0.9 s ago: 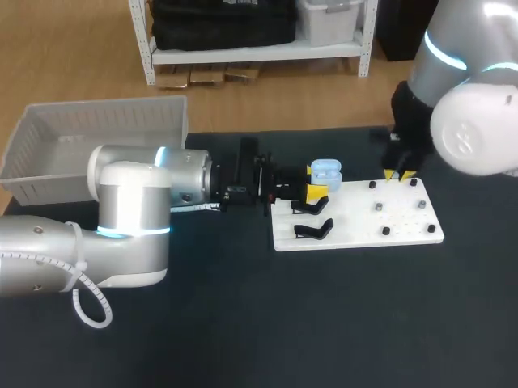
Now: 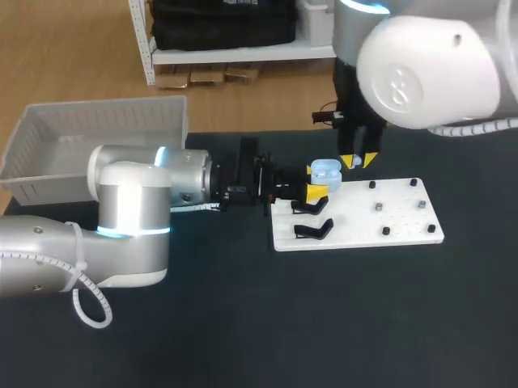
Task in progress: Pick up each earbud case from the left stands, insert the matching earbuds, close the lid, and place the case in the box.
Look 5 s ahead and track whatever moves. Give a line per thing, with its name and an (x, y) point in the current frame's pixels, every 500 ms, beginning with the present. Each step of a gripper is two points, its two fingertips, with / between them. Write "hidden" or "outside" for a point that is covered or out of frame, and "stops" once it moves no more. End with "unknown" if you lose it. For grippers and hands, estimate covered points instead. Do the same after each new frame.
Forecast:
light blue earbud: (356, 162) (347, 160) (333, 160) (324, 161) (322, 167) stops
robot's right gripper: (354, 166)/(363, 165) (350, 165)/(359, 164) (324, 167)/(332, 163) (324, 165)/(332, 162) (319, 172)/(328, 169) stops

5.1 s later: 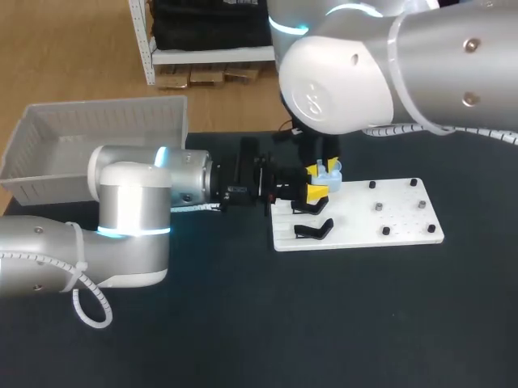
light blue earbud case: (326, 176) (326, 176) (326, 176) (326, 176) (326, 176) (326, 177) (326, 178) (305, 163) (261, 139) (184, 129) (141, 133)
robot's left gripper: (326, 180)/(327, 189) (326, 179)/(326, 189) (326, 180)/(326, 189) (326, 180)/(326, 189) (326, 180)/(326, 189) (326, 180)/(326, 189) (326, 180)/(326, 189) (322, 173)/(322, 183) (261, 133)/(262, 143) (173, 133)/(178, 140) (133, 134)/(140, 139)
robot's right gripper: (319, 175)/(327, 172) (316, 173)/(326, 169) (311, 167)/(327, 163) (320, 139)/(368, 142) (333, 155)/(382, 158) (336, 165)/(385, 168) (335, 163)/(385, 167) (365, 142)/(416, 151) (387, 151)/(438, 164) stops

